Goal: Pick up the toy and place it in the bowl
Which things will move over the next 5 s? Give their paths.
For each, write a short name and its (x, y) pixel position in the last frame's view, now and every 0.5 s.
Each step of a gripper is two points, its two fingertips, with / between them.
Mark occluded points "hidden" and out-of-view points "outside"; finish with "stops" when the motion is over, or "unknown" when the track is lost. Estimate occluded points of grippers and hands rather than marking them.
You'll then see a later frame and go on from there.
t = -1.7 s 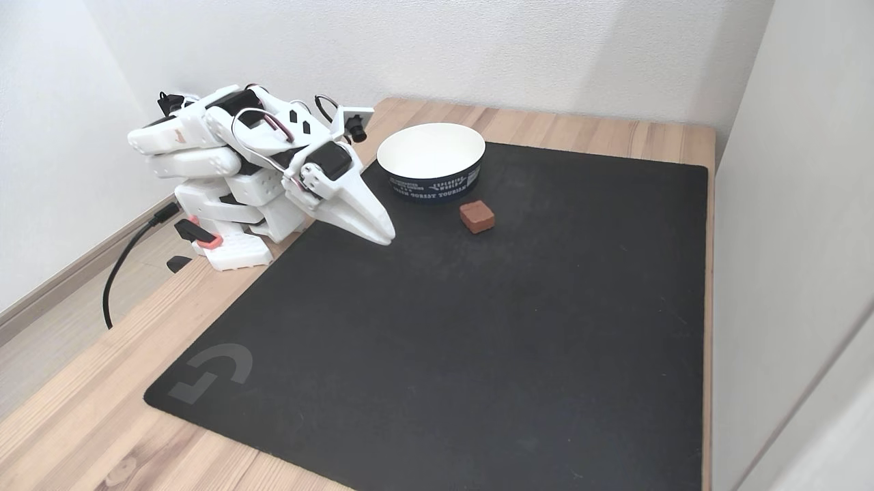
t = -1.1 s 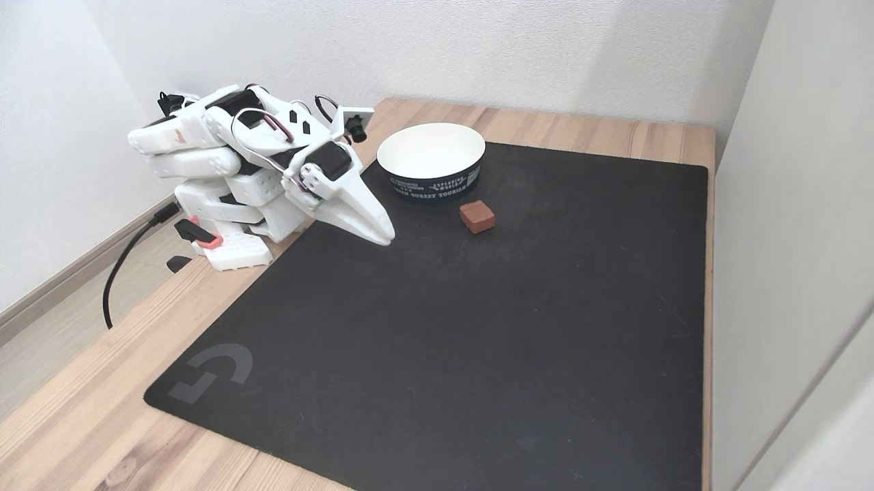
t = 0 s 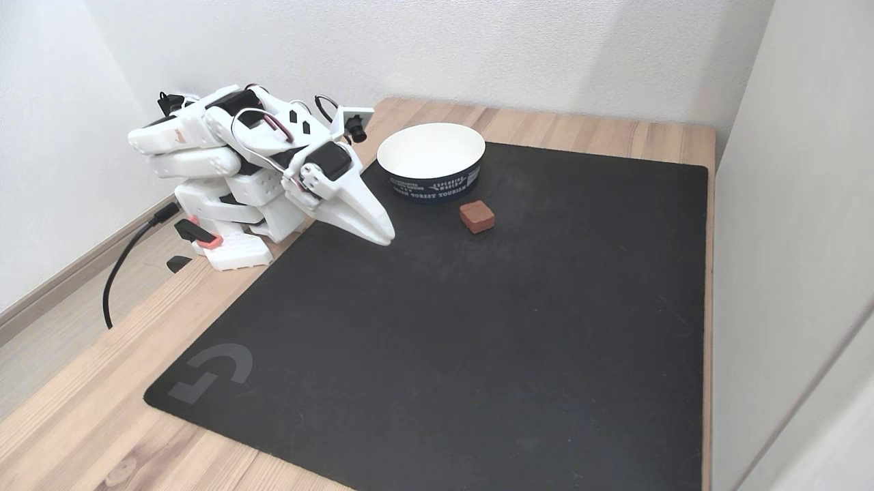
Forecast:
gripper: (386, 246)/(386, 246) (386, 246)/(386, 246) (386, 246)/(386, 246) (386, 246)/(386, 246) (386, 246)/(386, 246) (387, 223)/(387, 223) (424, 181)/(424, 181) (467, 178)/(467, 177) (477, 197)/(477, 197) stops

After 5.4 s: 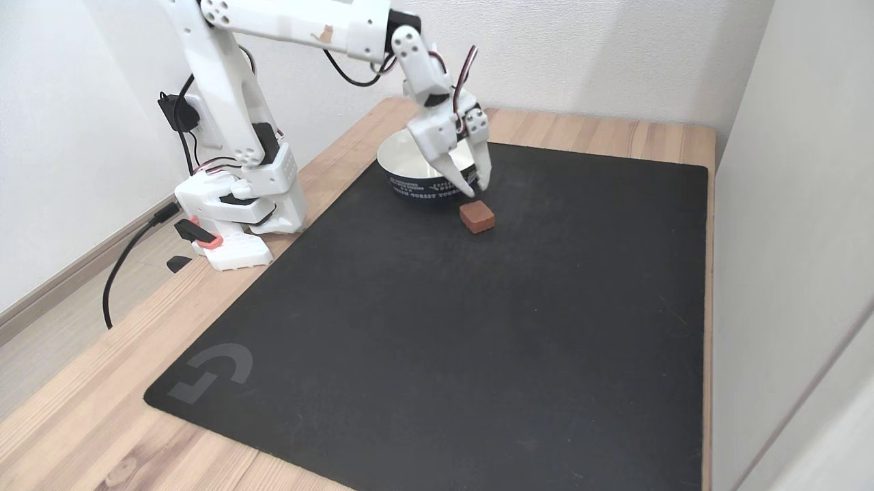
brown toy block: (477, 217) (477, 217) (477, 217) (477, 217) (469, 218) (477, 204) (474, 150) (456, 129) (443, 143) (466, 155) (459, 160)
gripper: (476, 193)/(475, 192) (460, 198)/(450, 182) (455, 215)/(447, 198) (454, 234)/(446, 215) (454, 235)/(449, 224) (459, 231)/(457, 226) (483, 145)/(480, 142) (456, 133)/(453, 131) (434, 155)/(432, 152) (435, 157)/(427, 146) (447, 120)/(447, 120)

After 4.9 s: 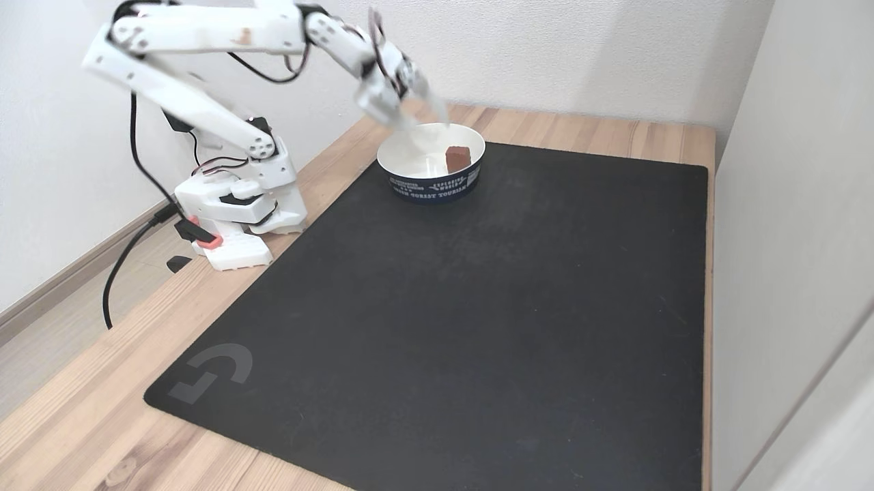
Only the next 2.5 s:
gripper: (441, 138)/(439, 136) (436, 90)/(436, 90) (403, 200)/(403, 200) (399, 230)/(399, 230) (389, 244)/(389, 244) (389, 244)/(389, 244)

